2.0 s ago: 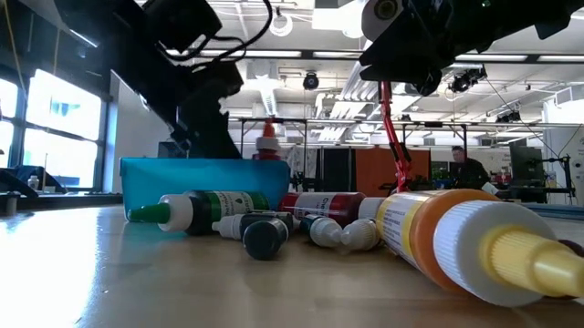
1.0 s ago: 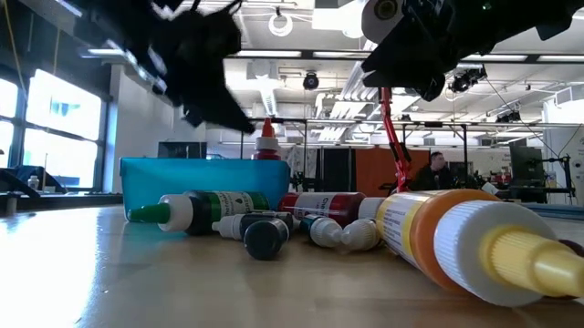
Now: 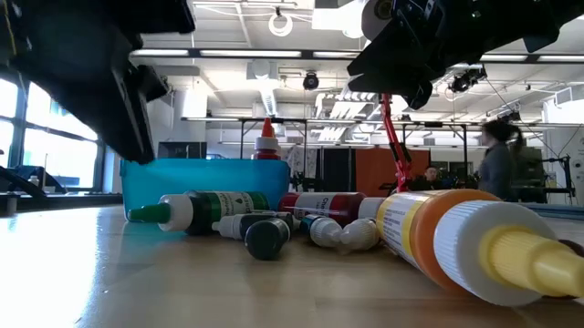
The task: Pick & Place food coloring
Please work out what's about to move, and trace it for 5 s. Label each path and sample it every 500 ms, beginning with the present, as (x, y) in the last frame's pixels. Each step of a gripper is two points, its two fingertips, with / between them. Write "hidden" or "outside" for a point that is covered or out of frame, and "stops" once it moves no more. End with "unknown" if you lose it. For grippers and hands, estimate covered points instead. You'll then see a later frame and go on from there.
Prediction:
large green food coloring bottle: (199, 212) (199, 212) (204, 212) (215, 211) (188, 180) (180, 88) (201, 117) hidden hidden (245, 168) (245, 168)
large dark red food coloring bottle: (349, 211) (349, 211) (352, 211) (361, 212) (366, 212) stops
robot's left gripper: (155, 161)/(146, 159) (182, 165)/(186, 158) (180, 221)/(188, 221) (195, 213)/(202, 215) (156, 175)/(156, 175) (159, 68)/(150, 72) (195, 111)/(181, 117) (216, 141)/(201, 145) (232, 148)/(210, 153) (255, 117)/(231, 126) (254, 109)/(232, 122)

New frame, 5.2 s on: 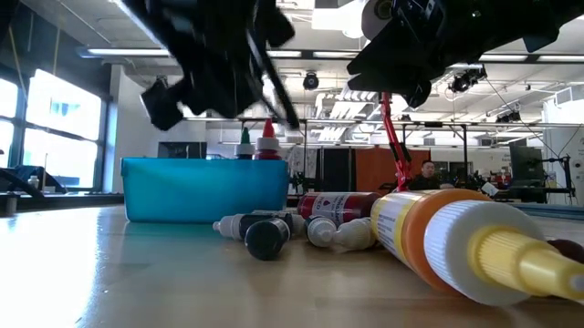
robot's left gripper: (260, 92)/(238, 108) (205, 35)/(177, 35) (165, 40)/(125, 36) (197, 129)/(128, 140) (158, 33)/(99, 23) outside (112, 8)/outside (116, 11)/outside (140, 14)/(101, 4) (146, 11)/outside (152, 6)/outside
robot's right gripper: (346, 70)/(347, 83) (349, 65)/(347, 78) (352, 7)/(347, 24) outside/(368, 11) outside outside outside outside outside (580, 6)/(409, 22) outside/(440, 120)

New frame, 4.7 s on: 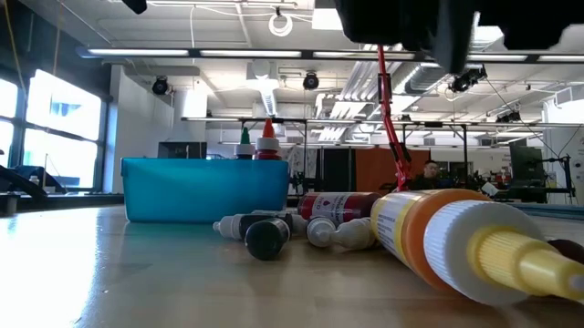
large yellow food coloring bottle: (480, 247) (473, 243) (395, 234) (295, 124) (269, 4) (316, 30) (321, 18) (328, 0) (328, 0) (316, 0) (304, 0)
small maroon bottle: (557, 268) hidden (479, 244) stops
robot's left gripper: (147, 10)/outside (152, 5)/outside (148, 8)/outside (151, 6)/outside outside outside (198, 33)/(208, 23) outside outside outside outside
robot's right gripper: outside/(455, 61) (496, 270)/(379, 222) (418, 267)/(346, 237) (347, 188)/(297, 166) (271, 18)/(270, 11) (301, 32)/(306, 37) (308, 9)/(307, 22) outside outside outside outside/(306, 5)

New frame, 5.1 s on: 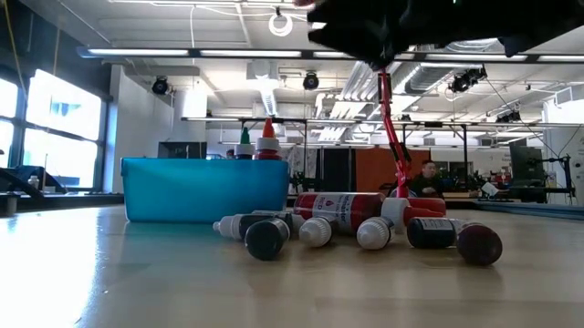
large yellow food coloring bottle: (301, 0) (224, 60) (237, 140) (236, 139) (237, 150) (237, 161) (241, 168) stops
robot's left gripper: outside (235, 41)/(239, 36) (252, 113)/(258, 113) (247, 111)/(255, 110) (218, 131)/(227, 127) (237, 138)/(246, 136) (235, 141)/(250, 137) (257, 100)/(272, 95) (277, 59)/(276, 50) (354, 126)/(347, 127) (375, 193)/(362, 202)
robot's right gripper: (307, 16)/(308, 33) (308, 38)/(312, 49) (308, 34)/(311, 46) (308, 34)/(311, 46) (308, 31)/(310, 43) (308, 31)/(310, 43) (308, 30)/(309, 43) (309, 23)/(308, 39) (330, 49)/(329, 65) (451, 96)/(449, 113) (459, 100)/(455, 117)

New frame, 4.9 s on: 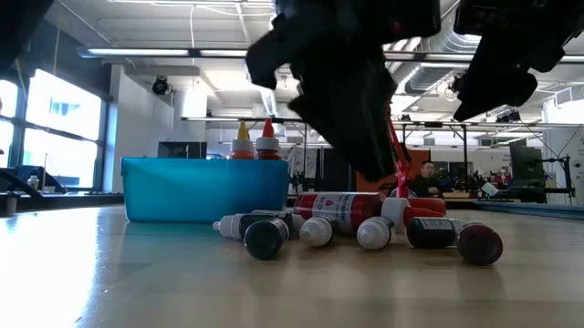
large dark red food coloring bottle: (368, 213) (316, 210) (310, 210) (312, 110) (315, 35) hidden (196, 129) (212, 162) (214, 168) stops
small dark bottle with white cap: (255, 225) (249, 228) (245, 229) stops
small dark bottle with white cap: (375, 233) (372, 235) (359, 234) stops
robot's left gripper: (384, 177)/(373, 183) (362, 220)/(348, 230) (346, 233)/(336, 240) (352, 175)/(344, 176) outside outside (217, 102)/(224, 99) (229, 134)/(237, 131) (241, 149)/(251, 149) (239, 151)/(249, 150) (236, 152)/(248, 150)
robot's right gripper: (459, 101)/(455, 118) (456, 97)/(452, 115) (454, 94)/(450, 112) (453, 94)/(448, 111) (449, 89)/(445, 108) (444, 84)/(441, 104) (441, 78)/(437, 99) (440, 77)/(436, 97) stops

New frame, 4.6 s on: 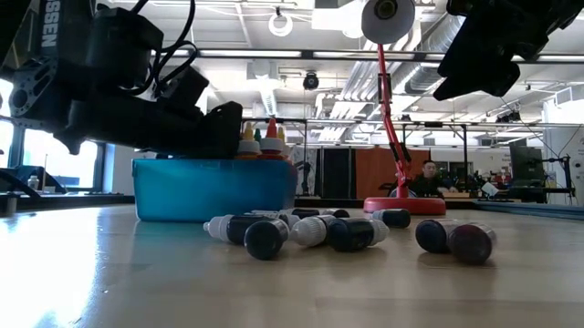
large green food coloring bottle: (256, 168) (256, 168) (256, 168) (256, 168) (256, 168) (245, 168) hidden (245, 168) (245, 168) (245, 168) hidden
large yellow food coloring bottle: (247, 168) (247, 168) (247, 168) (247, 168) (247, 168) (235, 168) stops
large bottle with orange-red nozzle: (271, 168) (271, 168) (271, 168) (271, 168) (271, 168) (255, 168) (253, 164) (256, 168) stops
robot's left gripper: (240, 151)/(249, 150) (235, 152)/(249, 150) (232, 111)/(248, 110) (204, 73)/(209, 72) (204, 161)/(204, 161) (213, 186)/(213, 186) (240, 160)/(240, 160) (242, 81)/(242, 81) (218, 32)/(218, 32) (156, 107)/(156, 107) (158, 116)/(158, 116)
robot's right gripper: (438, 74)/(434, 95) (438, 74)/(434, 95) (438, 74)/(434, 95) (438, 74)/(434, 95) (436, 73)/(432, 93) (435, 71)/(430, 90) (429, 73)/(424, 88) (402, 93)/(400, 107) (331, 95)/(333, 109) (261, 100)/(263, 108) (229, 133)/(229, 133)

